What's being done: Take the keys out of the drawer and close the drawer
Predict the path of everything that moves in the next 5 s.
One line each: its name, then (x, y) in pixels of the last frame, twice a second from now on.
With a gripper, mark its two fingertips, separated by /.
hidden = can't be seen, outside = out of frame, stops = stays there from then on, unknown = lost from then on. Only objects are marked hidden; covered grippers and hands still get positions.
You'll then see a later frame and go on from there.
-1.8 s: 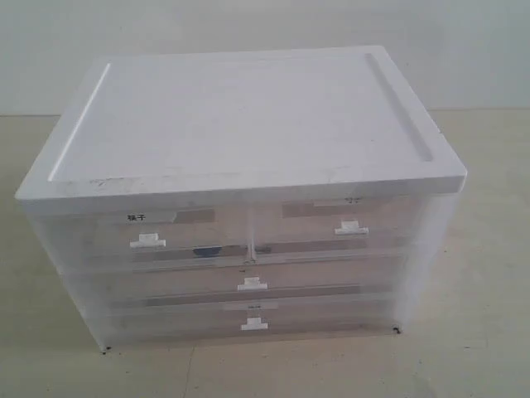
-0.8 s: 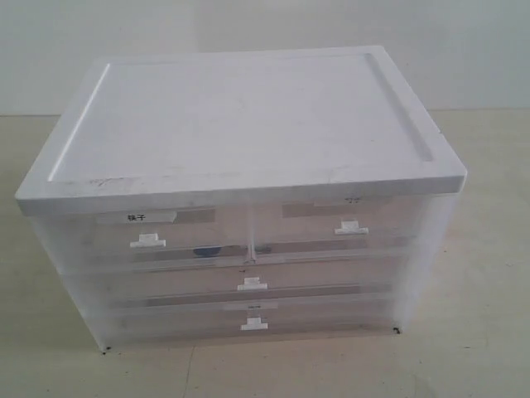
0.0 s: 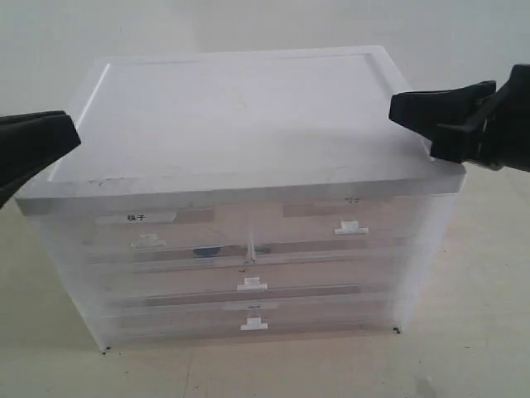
bunch of keys with blue fob: (227, 252) (227, 252) (227, 252) (227, 252) (227, 256) (234, 280) (236, 298) (237, 313) (240, 336) (243, 356) (242, 361)
wide clear plastic drawer: (244, 249) (244, 249) (244, 249) (244, 249) (244, 256) (246, 288) (248, 307) (250, 321) (253, 337) (256, 351) (257, 355)
robot's left gripper: (67, 125)/(69, 127) (209, 291)/(211, 297) (265, 305)/(270, 357) (256, 275)/(257, 312) (259, 294)/(259, 299) (262, 348)/(262, 355) outside (269, 322)/outside (253, 367)/outside outside (267, 377)/outside
robot's right gripper: (402, 95)/(402, 95) (381, 99)/(381, 99) stops

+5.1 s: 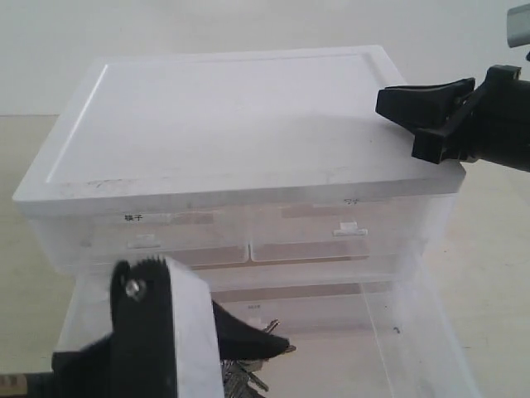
bunch of keys with blue fob: (242, 362) (242, 362) (242, 362) (229, 359) (230, 357) hidden hidden hidden hidden hidden hidden
wide clear plastic drawer: (257, 356) (257, 356) (257, 356) (257, 356) (257, 356) (257, 356) (257, 356) (259, 340) (254, 303) (248, 275) (247, 269)
robot's left gripper: (277, 359)/outside (257, 311)/(314, 396) (233, 313)/(280, 371) (252, 335)/(257, 343) (270, 311)/(275, 319) (398, 328)/(405, 346) outside outside (299, 368)/(302, 378) (280, 326)/(283, 335) (275, 370)/(276, 385)

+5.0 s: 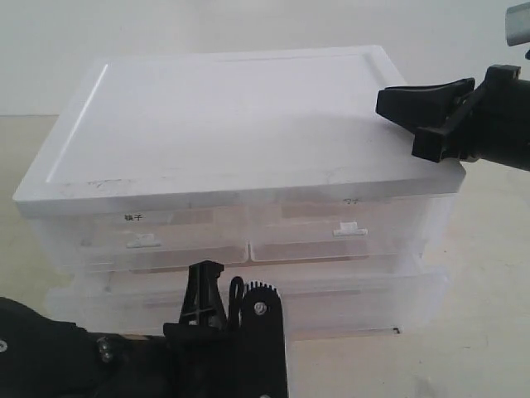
bunch of keys with blue fob: hidden hidden hidden hidden hidden hidden hidden (275, 366) (266, 360) (263, 355) (261, 352)
wide clear plastic drawer: (247, 269) (247, 269) (244, 247) (243, 238) stops
robot's left gripper: (275, 370)/(276, 385) outside (222, 302)/(224, 307) (217, 259)/(220, 263) (251, 372)/(253, 378) outside outside (255, 371)/(257, 375) outside (296, 378)/(298, 383) (287, 367)/(288, 371)

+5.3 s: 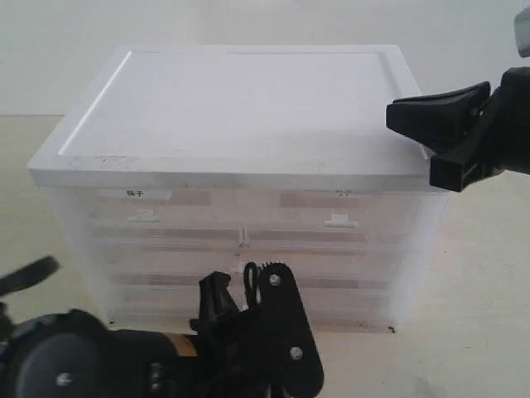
robot's left gripper: (299, 382)/(300, 388) (214, 313)/(216, 319) (74, 285)/(76, 291) (4, 311)/(5, 317) (11, 340)/(12, 347) (12, 353)/(13, 361) outside outside outside outside outside
robot's right gripper: (390, 105)/(390, 105) (465, 100)/(465, 100) outside outside stops

